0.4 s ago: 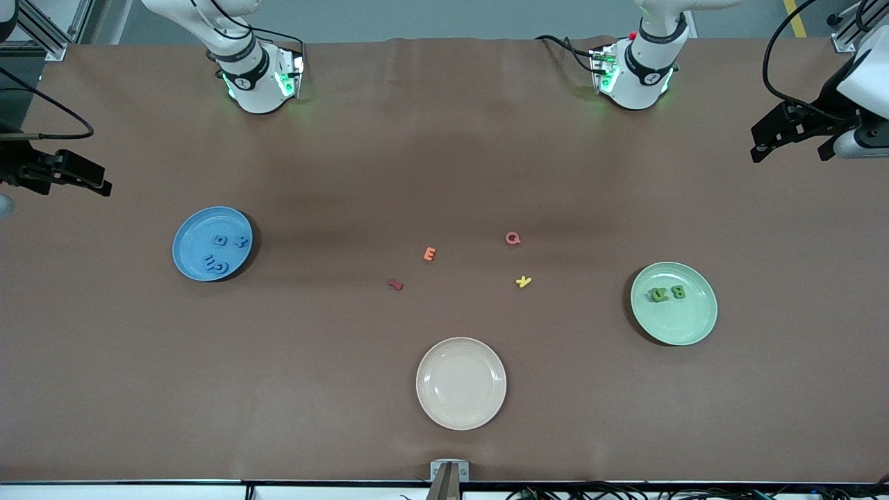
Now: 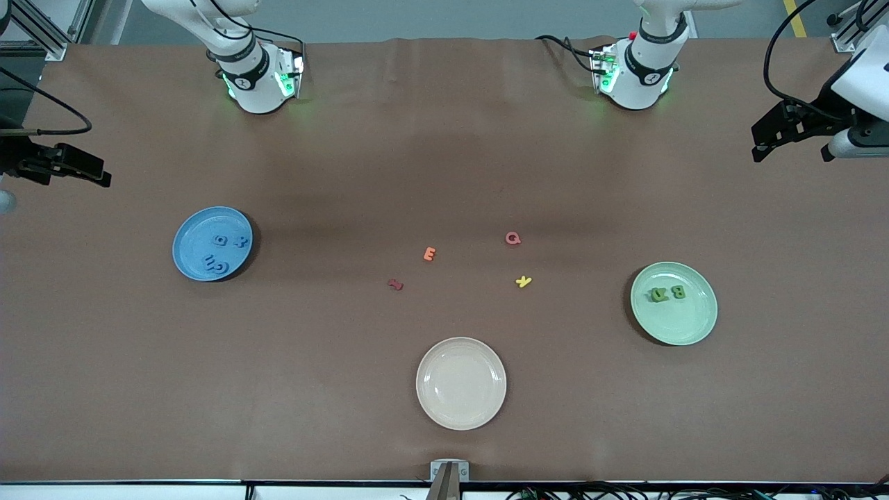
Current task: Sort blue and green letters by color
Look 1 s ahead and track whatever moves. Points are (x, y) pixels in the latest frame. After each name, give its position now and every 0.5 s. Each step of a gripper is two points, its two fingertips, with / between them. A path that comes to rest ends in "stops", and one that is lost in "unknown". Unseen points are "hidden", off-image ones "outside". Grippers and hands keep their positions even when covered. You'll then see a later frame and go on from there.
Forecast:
robot's right gripper: (53, 180)/(109, 182) (48, 160)/(105, 161) (34, 136)/(94, 137)

